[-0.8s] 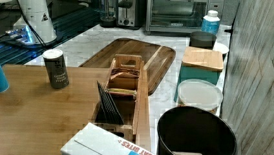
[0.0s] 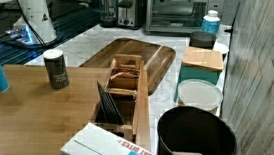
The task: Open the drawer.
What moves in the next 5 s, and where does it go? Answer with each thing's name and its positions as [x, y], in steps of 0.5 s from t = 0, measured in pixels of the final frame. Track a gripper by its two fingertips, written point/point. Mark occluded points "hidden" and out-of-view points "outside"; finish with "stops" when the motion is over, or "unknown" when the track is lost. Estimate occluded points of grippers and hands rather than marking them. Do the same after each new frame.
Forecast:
black robot gripper: outside outside [102, 29]/[118, 22] [88, 50]/[104, 40] [88, 59]/[99, 48] [88, 61]/[99, 51] [88, 64]/[98, 54] [89, 67]/[97, 57] [85, 72]/[94, 62] [81, 75]/[91, 65] [79, 76]/[88, 67]

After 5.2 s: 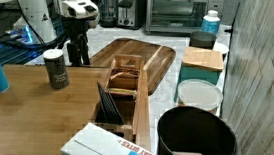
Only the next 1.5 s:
wooden drawer: [71, 109] [74, 98] [78, 86] [81, 75]
black robot gripper: [78, 77]/[87, 68] [84, 69]/[92, 63] [90, 62]/[96, 58] [96, 55]/[101, 52]

